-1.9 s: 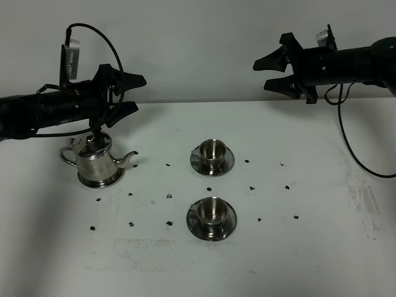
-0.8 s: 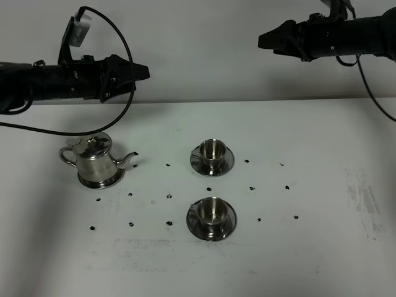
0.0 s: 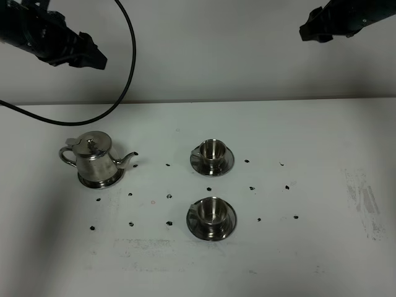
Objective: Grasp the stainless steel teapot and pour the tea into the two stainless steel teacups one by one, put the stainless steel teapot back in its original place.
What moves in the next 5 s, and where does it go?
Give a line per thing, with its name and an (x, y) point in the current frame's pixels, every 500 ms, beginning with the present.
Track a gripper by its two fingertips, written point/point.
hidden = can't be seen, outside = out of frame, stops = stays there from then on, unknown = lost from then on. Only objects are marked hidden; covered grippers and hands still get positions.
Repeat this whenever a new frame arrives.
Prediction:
left gripper: (106, 61)/(104, 67) (61, 66)/(59, 74) (49, 79)/(46, 87) (46, 106)/(41, 113) (48, 122)/(43, 130) (53, 140)/(47, 146) (47, 139)/(42, 146) (48, 133)/(42, 140) (47, 134)/(42, 140) (47, 138)/(42, 144) (54, 129)/(47, 134)
right gripper: (300, 30)/(302, 38) (304, 3)/(306, 10) (336, 55)/(338, 64) (385, 132)/(386, 144) outside outside outside outside outside outside outside

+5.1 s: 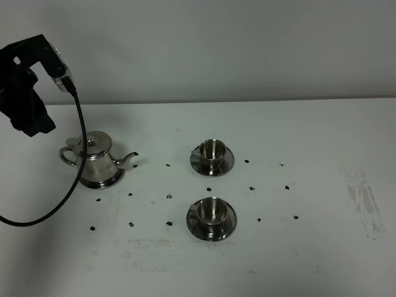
left gripper: (55, 127)/(48, 132) (57, 125)/(52, 130) (65, 134)/(59, 139) (56, 133)/(50, 137) (67, 135)/(62, 141) (75, 141)/(70, 147) (70, 146)/(65, 152) (66, 152)/(61, 157) (48, 144)/(41, 150) (19, 118)/(10, 124) outside

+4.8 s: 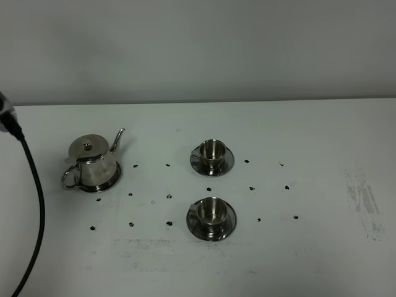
stainless steel teapot: (93, 161) (93, 161) (93, 161) (93, 161) (93, 161) (94, 161) (95, 161) (95, 161) (94, 161) (91, 156) (93, 134)
left gripper: outside outside (49, 147)/(45, 157) (60, 152)/(61, 161) (79, 157)/(82, 166) (82, 158)/(84, 166) (84, 158)/(87, 166) (85, 160)/(88, 168) (85, 161)/(87, 168) (82, 156)/(84, 164) (81, 140)/(82, 147)

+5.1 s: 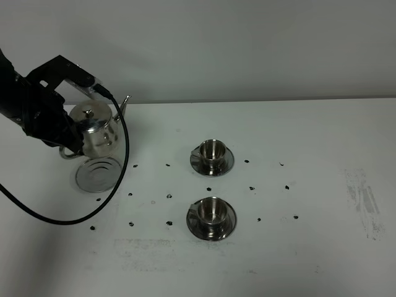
stainless steel teapot: (95, 129) (112, 99) (136, 122) (150, 143) (150, 160) (150, 166) (154, 167) (159, 170) (162, 171) (165, 169) (166, 167)
left gripper: (82, 135)/(82, 144) (99, 108)/(98, 115) (117, 129)/(113, 135) (126, 147)/(122, 152) (124, 156)/(120, 161) (126, 158)/(122, 163) (132, 157)/(128, 162) (137, 157)/(133, 162) (142, 157)/(138, 161) (145, 154)/(141, 159) (147, 152)/(143, 157)

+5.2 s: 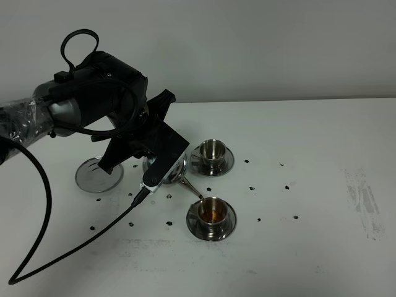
stainless steel teapot: (166, 166) (167, 165) (167, 165) (168, 165) (170, 165) (170, 164) (171, 164) (171, 164) (174, 164) (171, 166) (171, 159)
left gripper: (147, 150)/(143, 155) (149, 149)/(144, 154) (150, 149)/(145, 154) (151, 148)/(146, 153) (152, 148)/(148, 153) (153, 148)/(149, 153) (154, 147)/(150, 152) (154, 147)/(150, 152) (155, 148)/(151, 153) (152, 151)/(148, 156) (149, 146)/(145, 151)

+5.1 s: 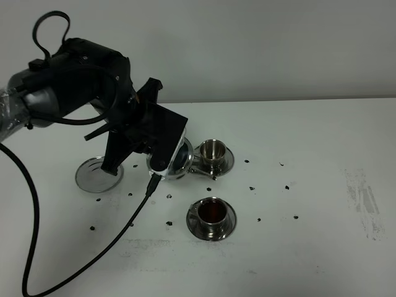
stainless steel teapot: (171, 158) (157, 175) (144, 192) (144, 188) (144, 184) (144, 181) (144, 141) (154, 122) (156, 126) (161, 127) (165, 127)
left gripper: (148, 145)/(144, 150) (131, 168)/(127, 174) (113, 191)/(110, 197) (116, 191)/(113, 197) (118, 190)/(116, 196) (121, 189)/(119, 196) (122, 147)/(119, 153) (135, 125)/(131, 130) (138, 126)/(135, 131) (144, 123)/(140, 128) (147, 121)/(144, 126)

